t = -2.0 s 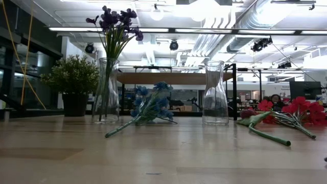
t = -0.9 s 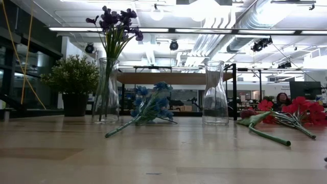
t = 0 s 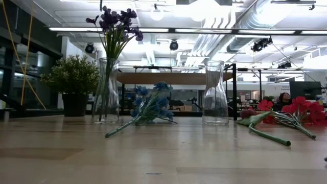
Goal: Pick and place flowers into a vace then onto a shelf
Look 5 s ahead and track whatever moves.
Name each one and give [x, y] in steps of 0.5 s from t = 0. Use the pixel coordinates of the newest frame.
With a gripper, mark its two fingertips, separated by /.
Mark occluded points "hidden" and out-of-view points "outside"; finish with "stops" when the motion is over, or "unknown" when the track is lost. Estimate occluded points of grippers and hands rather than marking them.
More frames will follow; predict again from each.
red tulip with green stem: [101, 4] [107, 12] [113, 16] [117, 20] [117, 23] [118, 27] [118, 31] [118, 35] [118, 40] [120, 44] [119, 44]
robot's left gripper: outside outside outside outside outside outside [138, 3]/[140, 3] [138, 8]/[141, 8] [137, 14]/[145, 13] [137, 16]/[145, 15] [138, 19]/[146, 18]

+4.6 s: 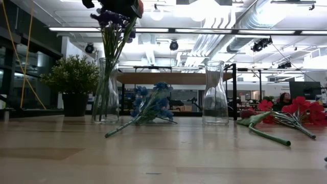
robot's left gripper: [137, 16]/[145, 15] [137, 17]/[145, 15] [134, 8]/[142, 6] [132, 13]/[139, 11] [134, 3]/[140, 2] [130, 0]/outside outside outside outside outside outside

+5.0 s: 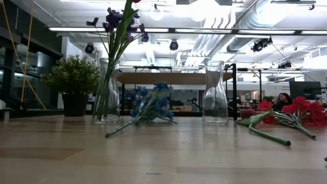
robot's left gripper: outside outside outside outside [132, 39]/[151, 33] [137, 66]/[156, 63] [128, 90]/[146, 89] [119, 108]/[138, 109] [128, 109]/[145, 110] [123, 125]/[140, 128] [122, 128]/[137, 131]

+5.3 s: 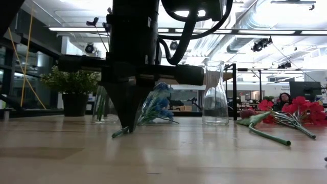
blue flower bunch: [150, 108] [153, 108] [159, 95] [165, 80] [174, 61] [196, 33] [217, 5] hidden hidden hidden hidden
robot's left gripper: [128, 131]/[133, 131] [135, 124]/[140, 125] [138, 87]/[144, 87] [131, 35]/[137, 34] [129, 4]/[137, 2] outside outside outside outside outside outside

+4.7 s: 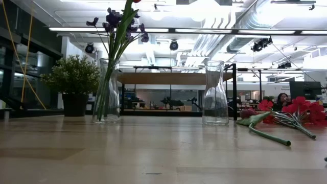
blue flower bunch: hidden hidden hidden hidden hidden hidden hidden hidden [89, 6] [96, 7] [103, 9]
robot's left gripper: outside outside outside outside outside outside outside outside outside outside [110, 8]/[112, 6]

